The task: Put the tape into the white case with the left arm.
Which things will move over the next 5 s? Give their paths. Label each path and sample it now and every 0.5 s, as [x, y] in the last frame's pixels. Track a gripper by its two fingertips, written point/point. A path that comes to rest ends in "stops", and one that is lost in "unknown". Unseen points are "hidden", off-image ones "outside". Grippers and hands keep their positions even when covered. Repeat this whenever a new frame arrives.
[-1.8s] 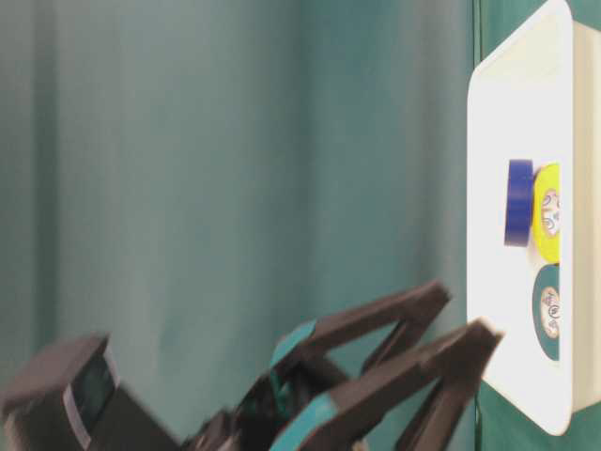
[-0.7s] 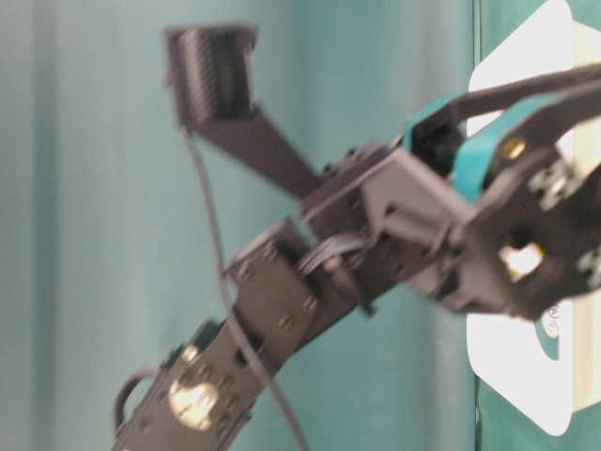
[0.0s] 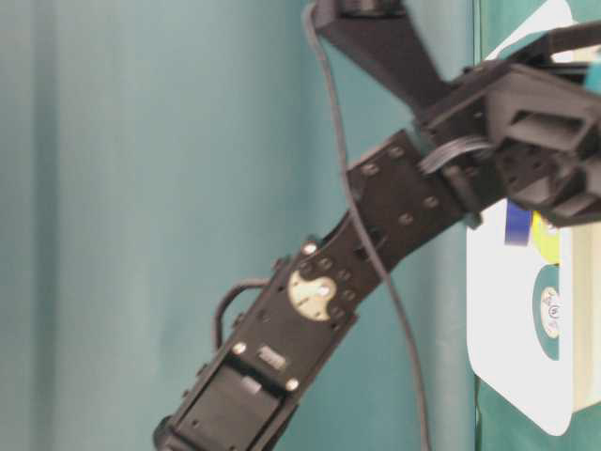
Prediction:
black tape roll: hidden hidden hidden hidden hidden [504, 107] [530, 104] [540, 105] [545, 107] [550, 109] [551, 109]
robot's left gripper: outside outside outside [550, 33]/[580, 38] [494, 89]/[513, 90] [511, 92]/[530, 92] [518, 96]/[536, 95] [483, 91]/[549, 88] [417, 162]/[477, 178] [347, 235]/[391, 275] [306, 321]/[333, 392]

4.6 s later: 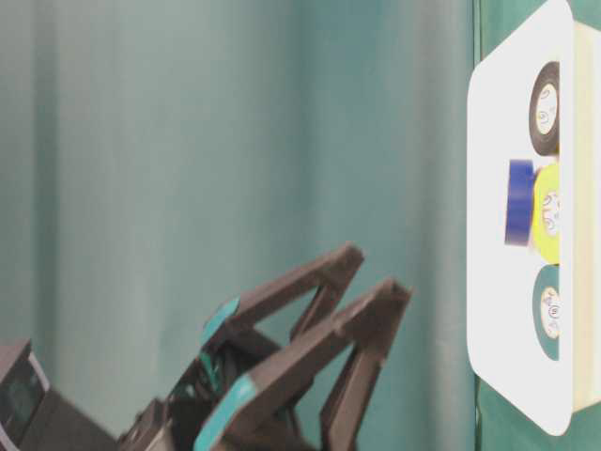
robot's left gripper: [339, 250]/[380, 295] [288, 339]/[310, 419] [274, 410]/outside [282, 411]/outside [356, 319]/[392, 423] [430, 191]/[506, 263] outside outside outside outside outside

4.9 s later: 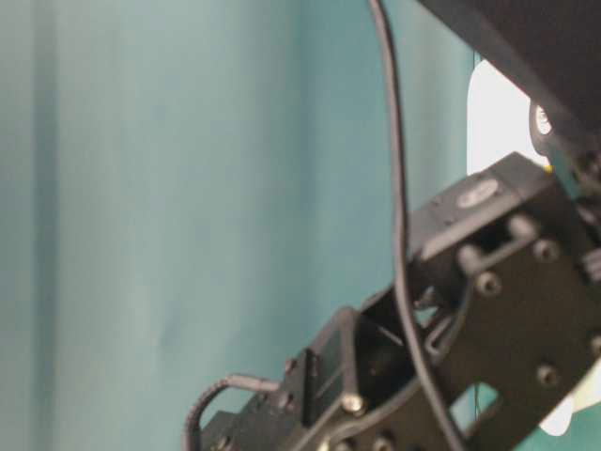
white tape roll: hidden hidden hidden hidden hidden [452, 116] [467, 135] [504, 120] [514, 111] stops
robot's left gripper: outside outside outside outside [523, 79]/[549, 85] [453, 112]/[470, 113] [469, 134]/[485, 133] [456, 131]/[514, 129] [446, 99]/[510, 98] [408, 109]/[480, 129] [398, 179]/[465, 236]

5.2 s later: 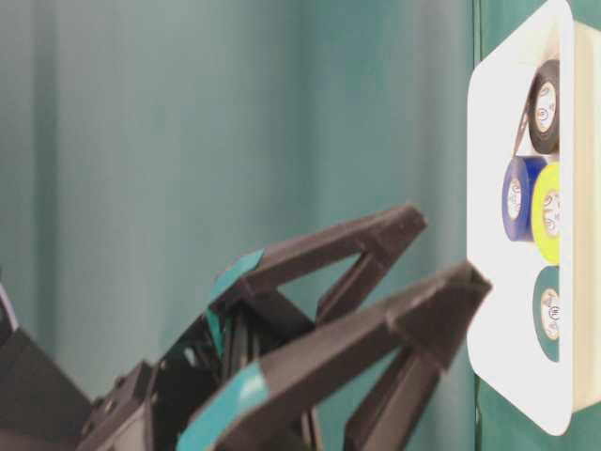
robot's left gripper: [390, 212]/[449, 290] [411, 307]/[469, 422] [540, 409]/outside [596, 432]/outside outside outside outside outside outside outside [529, 335]/[545, 345]

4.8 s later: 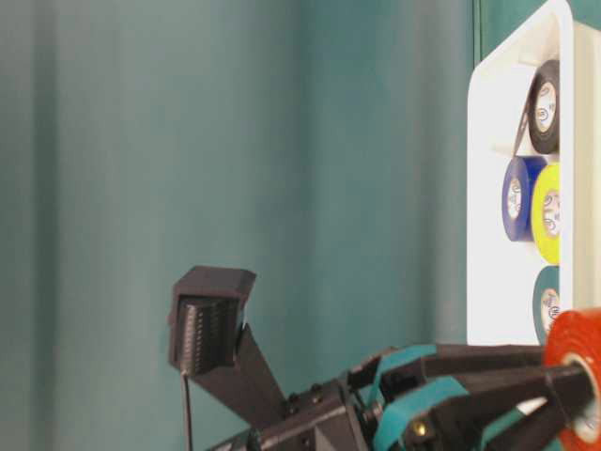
red tape roll: [593, 388] [518, 341] [491, 313] [503, 301] [515, 290] [522, 287] stops
robot's left gripper: [565, 353]/[584, 368] [491, 324]/[503, 327] [466, 303]/[479, 304] [463, 288]/[474, 286] [449, 286]/[487, 278] [422, 301]/[463, 306] [430, 301]/[482, 336] [465, 313]/[528, 375] [446, 315]/[504, 381] [375, 376]/outside [326, 436]/outside

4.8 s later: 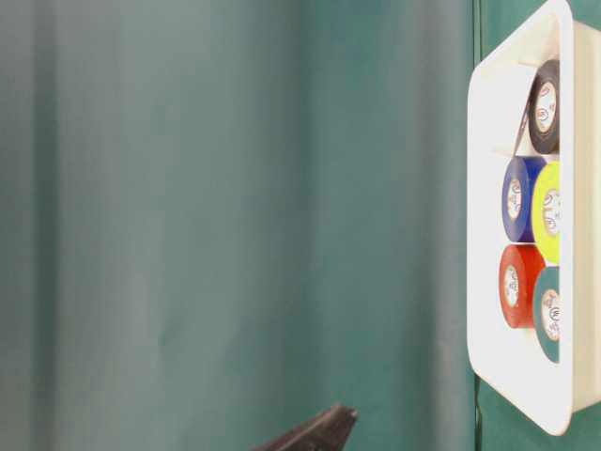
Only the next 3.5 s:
robot's left gripper: [338, 411]/outside outside outside outside outside outside stops

